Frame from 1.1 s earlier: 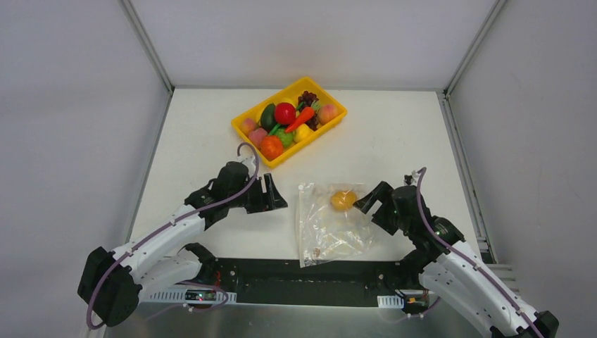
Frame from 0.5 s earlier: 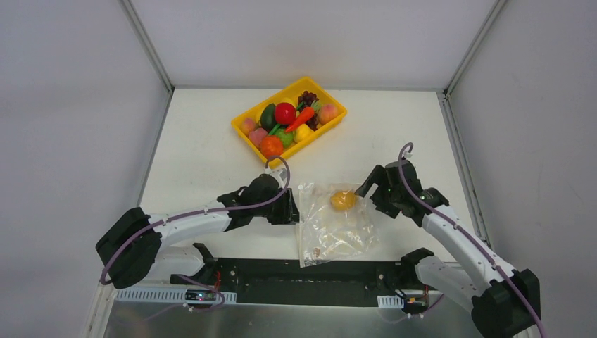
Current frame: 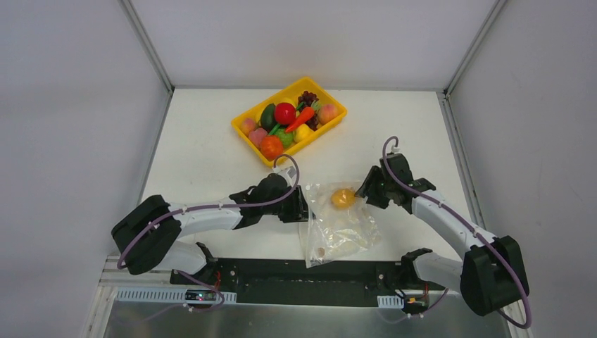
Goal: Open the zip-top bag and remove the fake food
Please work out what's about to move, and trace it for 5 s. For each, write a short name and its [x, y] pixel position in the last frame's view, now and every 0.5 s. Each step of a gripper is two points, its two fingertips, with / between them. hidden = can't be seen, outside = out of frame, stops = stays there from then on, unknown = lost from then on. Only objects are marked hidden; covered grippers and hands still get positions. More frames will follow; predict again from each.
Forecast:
yellow-orange fake fruit: [343, 198] [347, 194] [351, 198] [355, 202] [346, 209] [328, 220] [315, 223] [307, 222] [296, 218] [262, 177] [247, 138]
robot's left gripper: [308, 218]/[314, 217] [311, 214]/[318, 213] [309, 211]/[318, 208] [307, 211]/[318, 208] [308, 213]/[319, 210] [311, 213]/[321, 210] [309, 216]/[320, 213] [307, 222]/[316, 221] [288, 212]/[298, 211] [245, 177]/[257, 173] [236, 136]/[247, 129]
robot's right gripper: [356, 194]/[366, 200] [362, 194]/[362, 194] [355, 193]/[355, 193] [363, 197]/[375, 205] [371, 193]/[379, 199] [366, 187]/[366, 187] [364, 199]/[364, 199] [367, 201]/[367, 201] [378, 199]/[378, 199] [384, 178]/[401, 194] [419, 166]/[438, 186]

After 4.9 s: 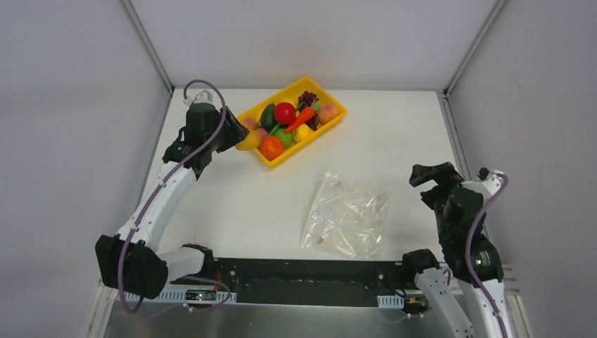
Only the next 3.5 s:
yellow-orange fake fruit: [247, 140] [247, 124] [248, 115] stops
robot's left gripper: [235, 138]/[246, 131] [235, 120]/[245, 112] [240, 113]/[250, 106] [240, 118]/[255, 107] [232, 113]/[251, 102] [188, 137]/[216, 126] [147, 204]/[179, 190] [157, 213]/[187, 200]
robot's right gripper: [417, 165]/[435, 184] [425, 175]/[444, 194] stops

